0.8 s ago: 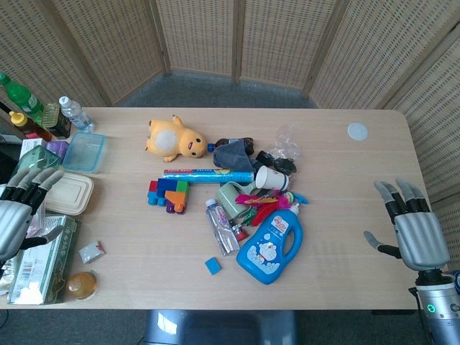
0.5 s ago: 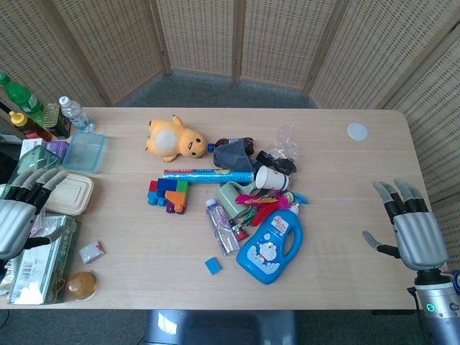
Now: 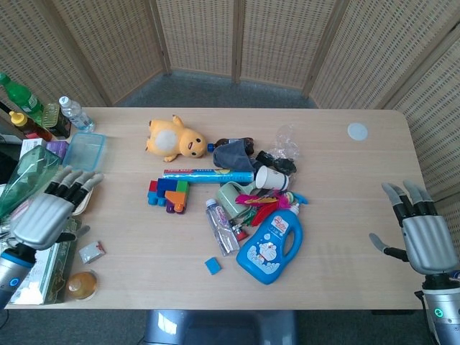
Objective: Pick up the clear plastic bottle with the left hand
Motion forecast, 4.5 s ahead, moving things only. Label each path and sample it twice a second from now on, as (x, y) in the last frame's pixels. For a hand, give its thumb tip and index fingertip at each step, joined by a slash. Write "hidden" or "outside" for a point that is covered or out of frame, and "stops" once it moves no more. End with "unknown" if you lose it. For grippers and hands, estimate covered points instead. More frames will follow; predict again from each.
clear plastic bottle: (222, 228) (222, 228) (222, 228) (222, 228) (222, 228) (220, 230) (215, 234) (208, 238) (204, 223) (169, 187)
left robot hand: (88, 227)/(102, 175) (158, 242)/(193, 208) (187, 244)/(220, 213) (203, 245)/(237, 219) (208, 246)/(241, 222) (206, 247)/(236, 226) (206, 247)/(229, 229) (206, 248)/(221, 231) (203, 232)/(217, 213) (165, 201)/(180, 173)
right robot hand: (371, 235)/(383, 184) (382, 241)/(397, 190) (393, 244)/(410, 193) (402, 245)/(423, 195) (408, 246)/(429, 195) (408, 246)/(429, 196) (409, 246)/(432, 196) (410, 246)/(432, 195) (406, 243)/(428, 192) (397, 239)/(417, 188)

